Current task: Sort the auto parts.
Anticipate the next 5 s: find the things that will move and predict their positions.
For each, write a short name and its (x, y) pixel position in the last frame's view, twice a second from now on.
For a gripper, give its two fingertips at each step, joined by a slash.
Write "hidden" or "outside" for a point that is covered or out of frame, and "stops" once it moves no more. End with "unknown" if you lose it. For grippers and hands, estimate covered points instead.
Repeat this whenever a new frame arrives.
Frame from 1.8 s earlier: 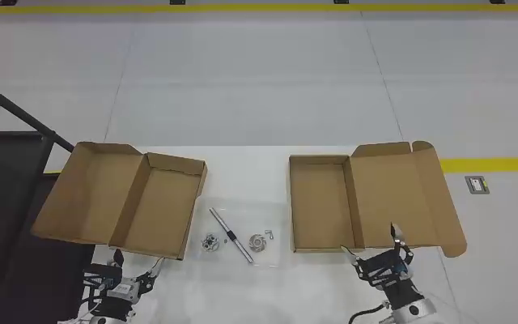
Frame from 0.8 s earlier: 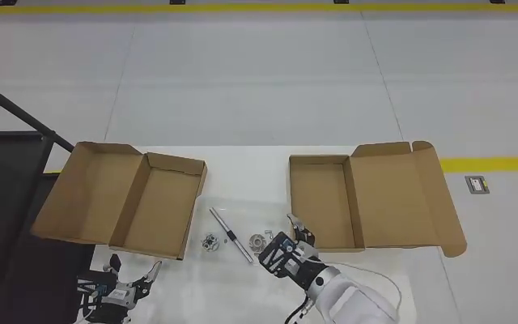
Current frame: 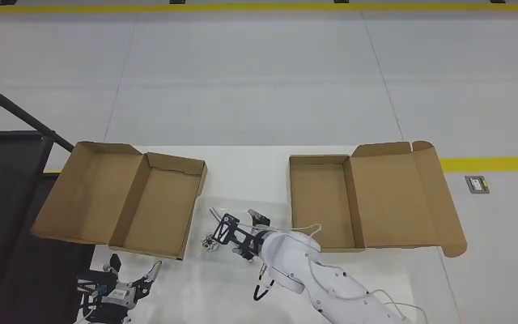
round metal flange: hidden hidden hidden hidden (255, 239) (253, 220) (267, 208) (298, 171) (321, 180) hidden (325, 190)
robot's right gripper: (233, 253)/(256, 210) (243, 247)/(258, 217) (250, 249)/(260, 226) (252, 250)/(259, 231) (251, 241)/(254, 236) (245, 222)/(248, 216) (266, 209)/(270, 202) (296, 164)/(301, 161) (316, 173)/(321, 171) (321, 189)/(327, 186) (299, 184)/(321, 173)

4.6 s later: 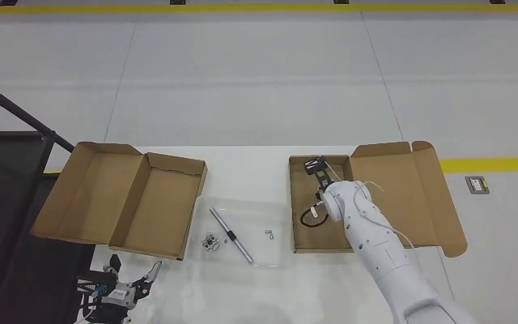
small metal pin: (268, 232) (268, 232) hidden hidden hidden hidden hidden (261, 220) (288, 185) (318, 173) hidden
small metal pin: (271, 237) (271, 237) hidden hidden hidden hidden hidden hidden (278, 228) (273, 229) (270, 237)
robot's right gripper: (318, 190)/(330, 185) (292, 188)/(313, 176) (260, 240)/(278, 218) (261, 242)/(275, 228) (261, 244)/(275, 231) (264, 242)/(277, 231) (269, 234)/(270, 233) (260, 219)/(261, 219) (289, 182)/(289, 181) (322, 168)/(322, 168) (314, 186)/(315, 186)

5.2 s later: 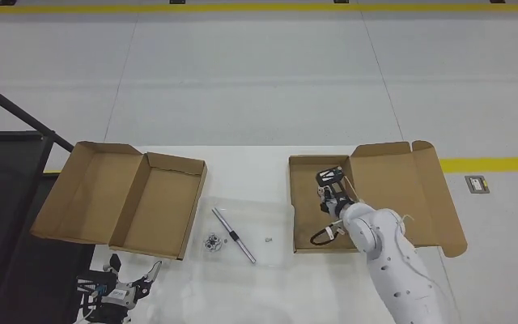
small metal pin: (269, 240) (278, 246) (278, 246) (272, 241) hidden hidden hidden hidden (261, 202) (308, 167) (327, 166)
robot's right gripper: (322, 195)/(322, 195) (319, 210)/(320, 210) (313, 211)/(325, 206) (285, 217)/(296, 206) (260, 242)/(269, 225) (261, 242)/(270, 226) (264, 242)/(270, 229) (261, 228)/(261, 227) (259, 199)/(260, 199) (310, 158)/(310, 158) (328, 158)/(328, 158)

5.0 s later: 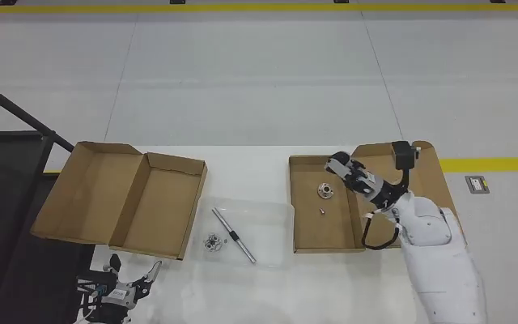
small metal pin: (322, 211) (322, 211) (322, 211) (317, 211) hidden (311, 198) (311, 201) (312, 207) stops
small metal pin: (327, 166) hidden hidden hidden (322, 221) hidden hidden hidden hidden hidden hidden
robot's left gripper: (111, 256)/(163, 263) (111, 256)/(163, 263) (111, 256)/(163, 263) (110, 254)/(163, 262) (116, 224)/(172, 249) (163, 211)/(199, 252) (180, 213)/(211, 259) (224, 209)/(227, 266) (235, 214)/(232, 268) (247, 208)/(228, 253) (243, 210)/(224, 254)
robot's right gripper: (328, 158)/(328, 158) (329, 191)/(329, 191) (329, 209)/(330, 209) (320, 206)/(337, 200) (302, 197)/(336, 178) (301, 217)/(342, 182) stops

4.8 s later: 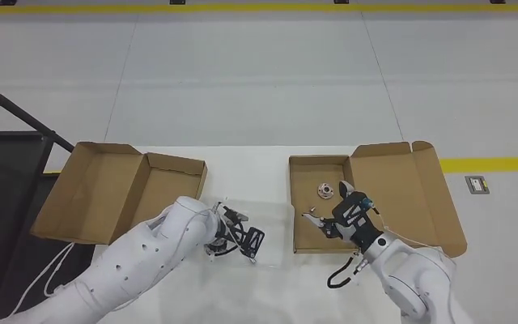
metal shaft with black band: (234, 236) (234, 236) (234, 236) (234, 235) hidden hidden hidden (236, 220) (210, 208) (185, 197) (164, 189)
robot's left gripper: (245, 211)/(224, 254) (244, 210)/(224, 249) (247, 221)/(231, 247) (242, 224)/(233, 239) (244, 222)/(236, 234) (240, 226)/(238, 229) (248, 219)/(246, 222) (240, 216)/(239, 219) (234, 216)/(234, 220) (210, 184)/(212, 189) (165, 169)/(168, 172)

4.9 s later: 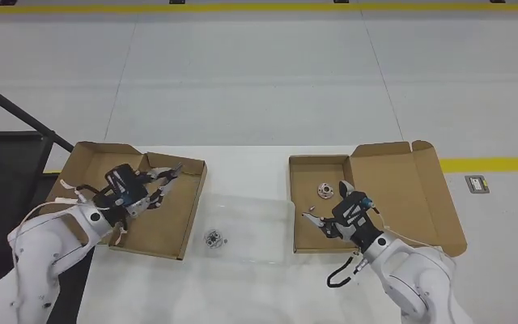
metal shaft with black band: (164, 188) (163, 195) (161, 202) (159, 209) (160, 209) (161, 209) (161, 209) (161, 209) (161, 209) (161, 209) hidden
robot's left gripper: (175, 171)/(178, 175) (158, 173)/(160, 176) (159, 195)/(161, 196) (162, 204)/(164, 206) (151, 190)/(175, 209) (159, 179)/(186, 220) (197, 201)/(213, 253) (208, 208)/(223, 256) (213, 214)/(226, 257) (211, 220)/(223, 262) (216, 229)/(222, 250)

